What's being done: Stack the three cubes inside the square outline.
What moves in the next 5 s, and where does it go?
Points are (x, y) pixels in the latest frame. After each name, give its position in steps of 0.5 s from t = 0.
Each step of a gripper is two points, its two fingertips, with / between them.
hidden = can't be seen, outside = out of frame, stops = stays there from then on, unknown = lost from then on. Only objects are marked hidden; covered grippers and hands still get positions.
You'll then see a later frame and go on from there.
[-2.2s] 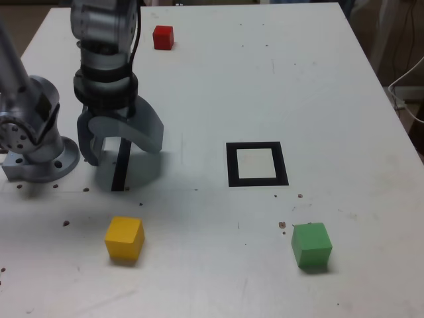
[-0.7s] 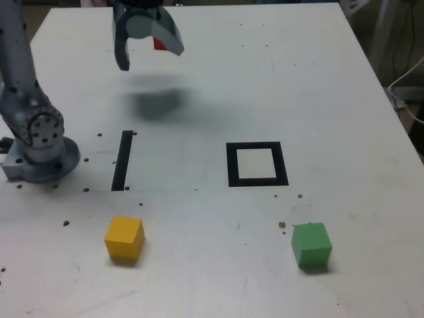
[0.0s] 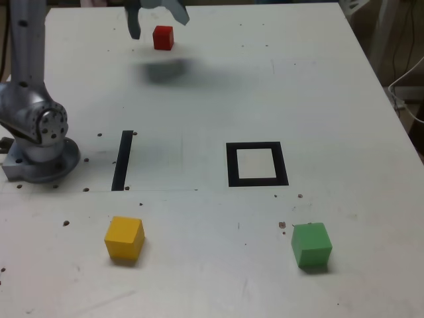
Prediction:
red cube: (163, 38) (163, 38) (162, 38) (161, 39) (160, 39) (171, 37) (182, 36) (195, 41) (215, 66) (236, 102) (249, 130)
gripper: (182, 39)/(138, 35) (177, 39)/(136, 28) (180, 43)/(143, 33) (177, 44)/(148, 36) (172, 47)/(149, 43) (170, 48)/(153, 44) (182, 42)/(165, 39) (204, 49)/(185, 43) (220, 78)/(199, 73) (249, 118)/(226, 116) (259, 139)/(237, 135)

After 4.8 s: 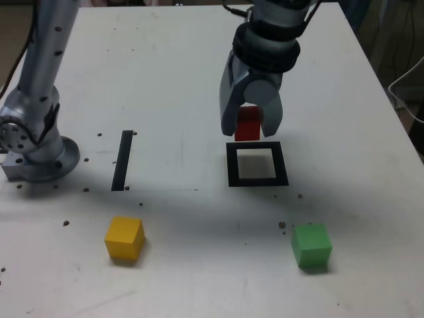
red cube: (247, 123) (251, 140) (255, 146) (260, 152) stops
gripper: (257, 133)/(234, 130) (260, 150)/(238, 145) (265, 163)/(242, 157) (295, 169)/(243, 156) (293, 165)/(239, 152) (285, 152)/(228, 138) (247, 165)/(184, 151) (203, 200)/(138, 175) (164, 215)/(101, 189) (158, 233)/(95, 210) (161, 250)/(105, 232)

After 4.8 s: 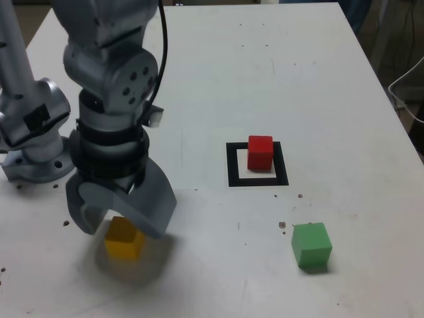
yellow cube: (125, 238) (125, 238) (126, 240) (133, 238) (173, 198) (213, 158) (252, 118) (257, 121) (261, 131) stops
gripper: (161, 241)/(102, 222) (143, 246)/(108, 236) (132, 244)/(116, 240) (129, 237)/(125, 236) (176, 167)/(170, 166) (225, 127)/(219, 127) (247, 122)/(242, 121) (251, 125)/(245, 125) (259, 136)/(249, 135) (268, 138)/(249, 136) (283, 145)/(248, 140)

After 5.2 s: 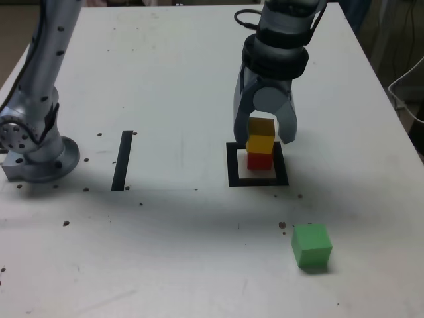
green cube: (311, 245) (311, 245) (311, 245) (311, 245) (312, 245) (312, 245) (313, 245) (317, 243) (311, 236) (296, 204) (273, 152)
gripper: (298, 145)/(246, 137) (299, 139)/(243, 129) (282, 126)/(220, 119) (285, 155)/(215, 155) (327, 204)/(253, 205) (345, 241)/(279, 242) (328, 257)/(285, 258) (307, 249)/(304, 250) (295, 241)/(295, 241) (278, 199)/(278, 199) (260, 139)/(260, 139)

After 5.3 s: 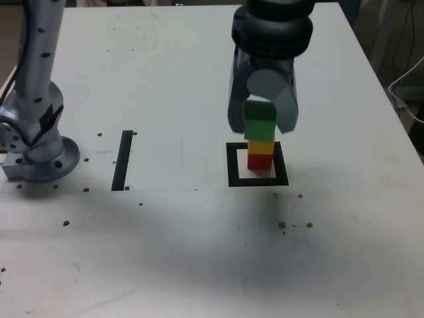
green cube: (260, 121) (259, 101) (261, 104) (258, 110) (258, 114) stops
gripper: (249, 123)/(249, 123) (248, 102)/(248, 102) (252, 109)/(247, 109) (286, 119)/(243, 115) (300, 120)/(241, 114) (298, 119)/(239, 112) (289, 110)/(228, 103) (255, 84)/(189, 79) (175, 108)/(113, 92) (159, 128)/(99, 111) unknown

